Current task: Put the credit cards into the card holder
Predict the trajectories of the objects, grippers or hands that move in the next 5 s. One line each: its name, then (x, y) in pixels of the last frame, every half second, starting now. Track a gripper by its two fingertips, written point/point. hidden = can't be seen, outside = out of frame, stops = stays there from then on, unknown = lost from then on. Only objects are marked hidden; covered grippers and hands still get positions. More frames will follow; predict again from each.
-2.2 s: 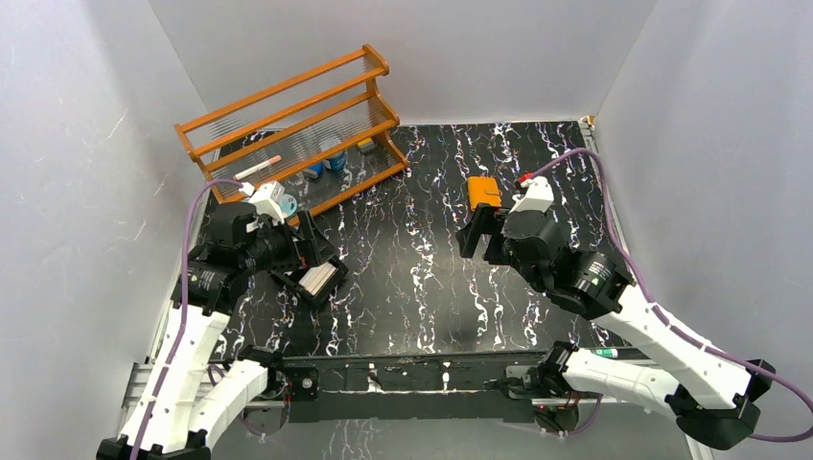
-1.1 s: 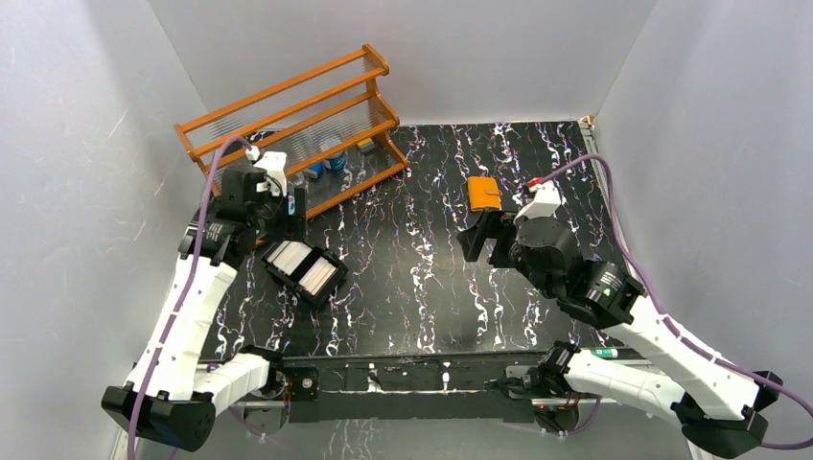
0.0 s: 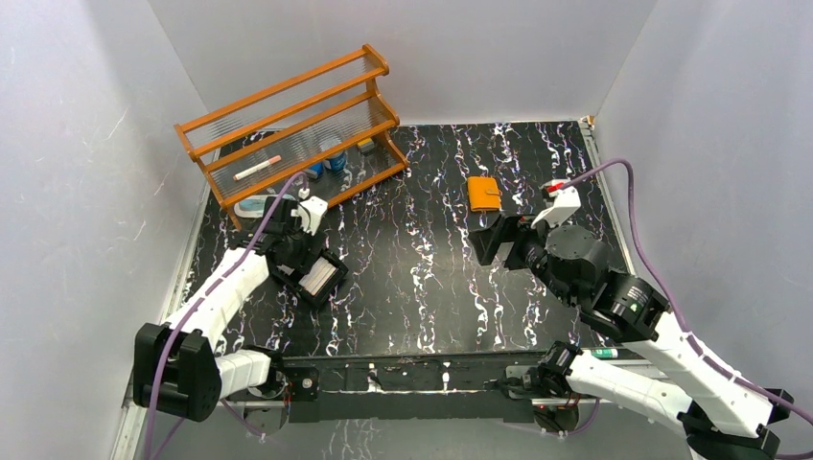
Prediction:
orange card holder: (484, 193) (484, 193) (484, 193) (484, 193) (484, 193) (484, 193) (473, 199) (458, 208) (431, 254) (428, 270) (433, 271)
robot's left gripper: (287, 251)/(308, 262) (281, 250)/(300, 260) (284, 251)/(305, 262) (289, 220)/(318, 225) (308, 236)/(334, 237) (312, 243)/(337, 243) (313, 247)/(336, 247) (319, 251)/(340, 248) (326, 248)/(346, 245) (329, 250)/(347, 247) (370, 254)/(390, 251)
robot's right gripper: (471, 232)/(507, 230) (469, 231)/(507, 228) (469, 229)/(507, 228) (487, 210)/(518, 212) (504, 191)/(518, 193) (485, 190)/(500, 191) (493, 191)/(493, 191) (459, 208)/(459, 208) (439, 246)/(439, 246) (463, 247)/(463, 247) (478, 255)/(478, 255)

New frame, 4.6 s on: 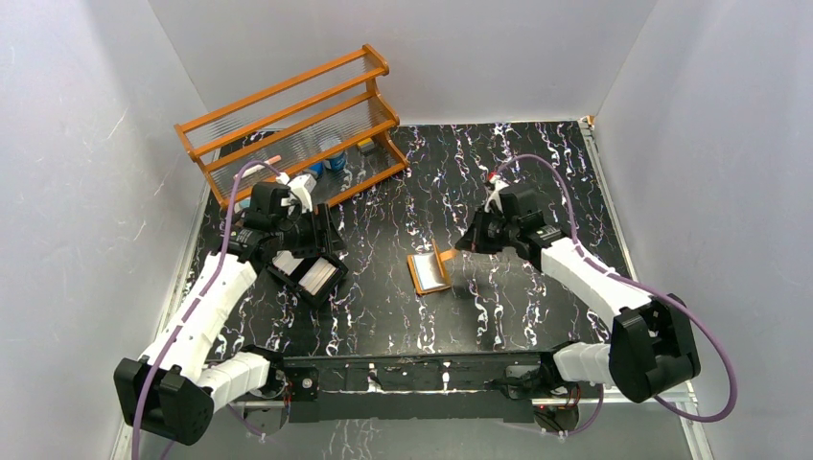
orange card holder: (429, 271) (434, 271) (439, 271) (442, 271) (444, 272) (443, 274) (441, 276) (427, 284) (425, 288) (423, 291) (419, 292)
robot's left gripper: (328, 249)/(346, 247) (365, 253)/(384, 251) (392, 255)/(413, 250) (406, 263)/(425, 259) (416, 264)/(431, 261) (425, 264)/(435, 262) (427, 268)/(429, 268) (413, 272)/(414, 272) (404, 281)/(406, 281) (405, 282)/(407, 281) (398, 285)/(400, 284)
robot's right gripper: (457, 245)/(457, 245) (476, 254)/(476, 254) (484, 258)/(484, 258) (488, 265)/(488, 265) (489, 265)/(489, 265) (489, 265)/(489, 265) (485, 268)/(490, 269) (428, 261)/(441, 262) (413, 281)/(431, 282) (406, 287)/(424, 287) (414, 287)/(428, 287)

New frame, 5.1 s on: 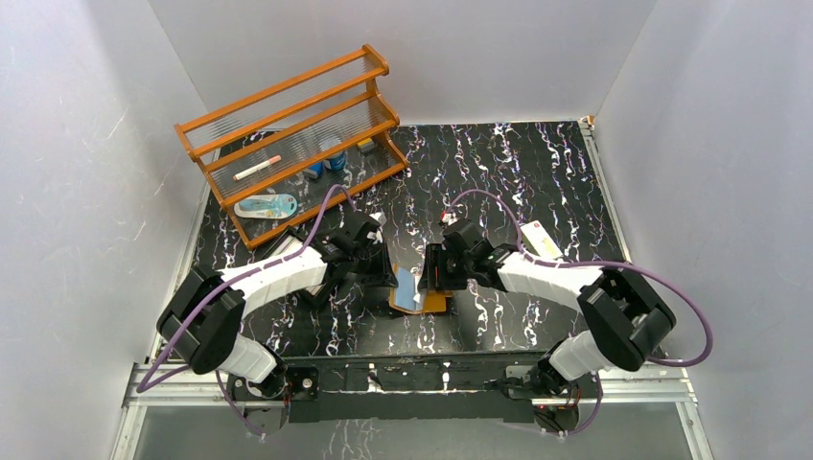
robot's left gripper: (395, 284)/(397, 283) (390, 286)/(394, 285) (391, 286)/(395, 285) (391, 285)/(396, 285) (382, 272)/(397, 271) (351, 239)/(371, 246) (295, 251)/(315, 262) (286, 250)/(304, 261) (284, 250)/(299, 260) stops
robot's right gripper: (419, 286)/(436, 286) (441, 290)/(455, 290) (417, 277)/(420, 277) (419, 282)/(420, 282) (431, 287)/(432, 287) stops

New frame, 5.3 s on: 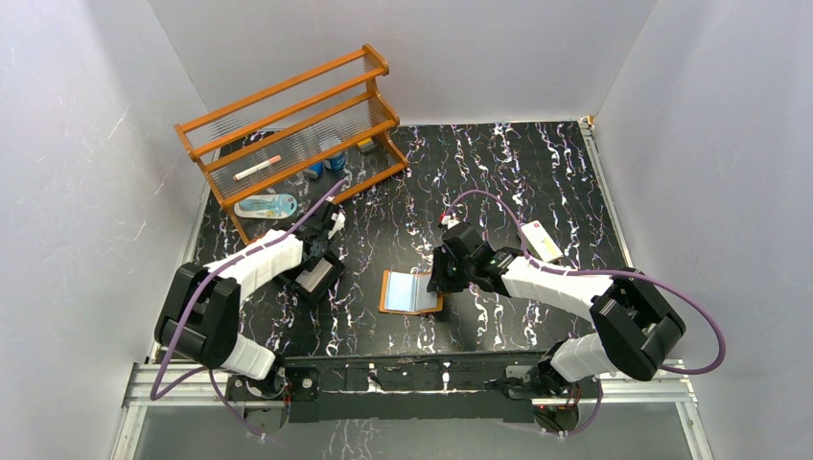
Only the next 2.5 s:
robot's left gripper: (284, 250)/(298, 260) (285, 249)/(290, 253) (284, 246)/(294, 253) (281, 248)/(290, 255) (284, 245)/(286, 247) (291, 234)/(292, 235)

